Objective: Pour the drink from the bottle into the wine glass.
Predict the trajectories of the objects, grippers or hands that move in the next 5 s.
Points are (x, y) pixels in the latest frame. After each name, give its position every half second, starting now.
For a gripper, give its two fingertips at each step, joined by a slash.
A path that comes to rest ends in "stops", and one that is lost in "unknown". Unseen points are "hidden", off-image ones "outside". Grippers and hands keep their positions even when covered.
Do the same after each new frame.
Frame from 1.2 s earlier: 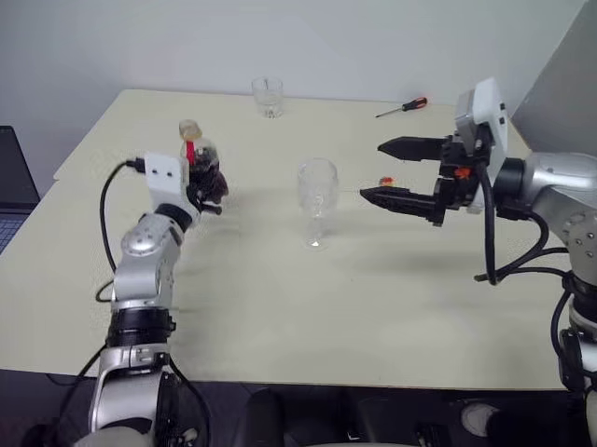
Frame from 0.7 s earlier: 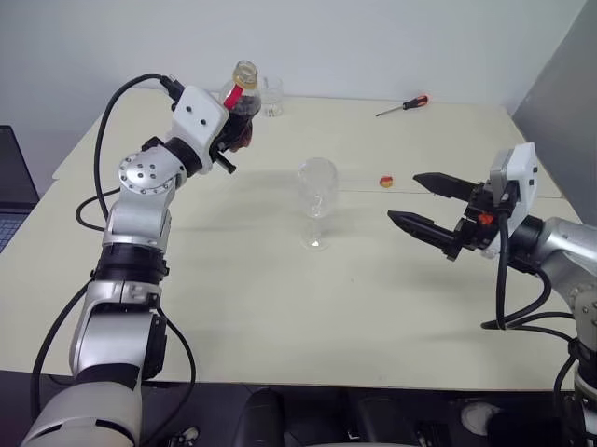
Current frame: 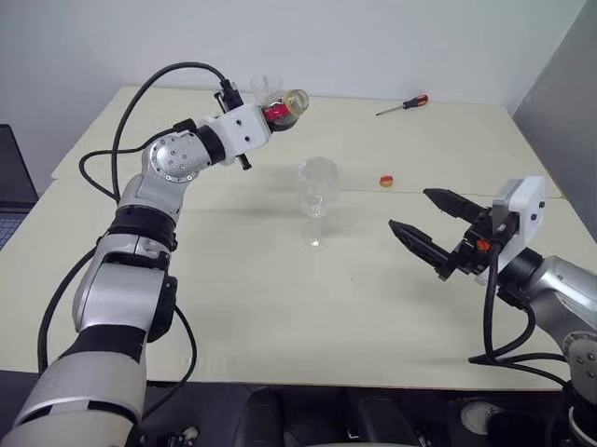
plastic drink bottle with red label: (273, 113) (283, 117) (287, 115) (283, 120) (278, 124) (274, 129) (272, 134) (276, 130) (280, 127) (283, 124) (283, 122)
left gripper: (274, 128)/(257, 102) (282, 131)/(271, 105) (283, 129)/(277, 103) (276, 133)/(276, 107) (270, 136)/(274, 113) (266, 141)/(272, 118) (266, 144)/(273, 122) (268, 140)/(276, 119) (270, 137)/(280, 116) (272, 134)/(282, 112) (272, 133)/(282, 110)
right gripper: (423, 191)/(389, 221) (422, 190)/(387, 219) (419, 192)/(384, 223) (415, 190)/(381, 223) (415, 190)/(381, 223) (415, 191)/(381, 223) (414, 192)/(381, 223) stops

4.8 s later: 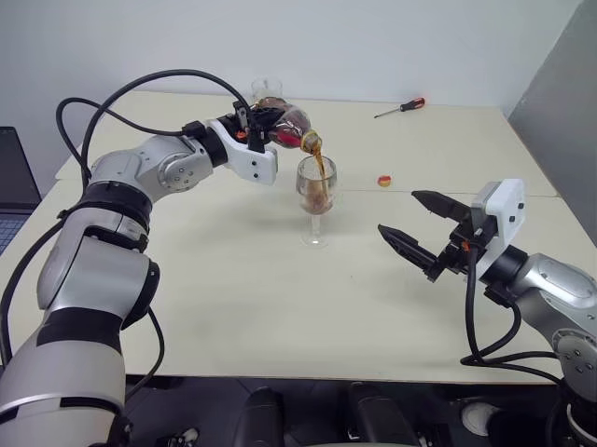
plastic drink bottle with red label: (285, 123) (282, 122) (280, 121) (280, 119) (281, 118) (282, 118) (285, 100) (239, 135) (227, 183) stops
left gripper: (273, 133)/(284, 111) (270, 132)/(281, 110) (269, 131)/(279, 109) (270, 129)/(280, 107) (271, 128)/(281, 105) (271, 128)/(281, 105) (284, 115)/(273, 91) (250, 142)/(225, 134) (239, 185)/(211, 183) (239, 191)/(206, 186) (235, 193)/(188, 184)
right gripper: (411, 193)/(378, 226) (410, 193)/(377, 226) (409, 192)/(375, 226) (409, 196)/(376, 229) (409, 198)/(376, 232) (409, 197)/(377, 230) (409, 197)/(377, 231) (403, 197)/(373, 232) (391, 194)/(365, 231) (385, 194)/(361, 231) (382, 190)/(360, 225)

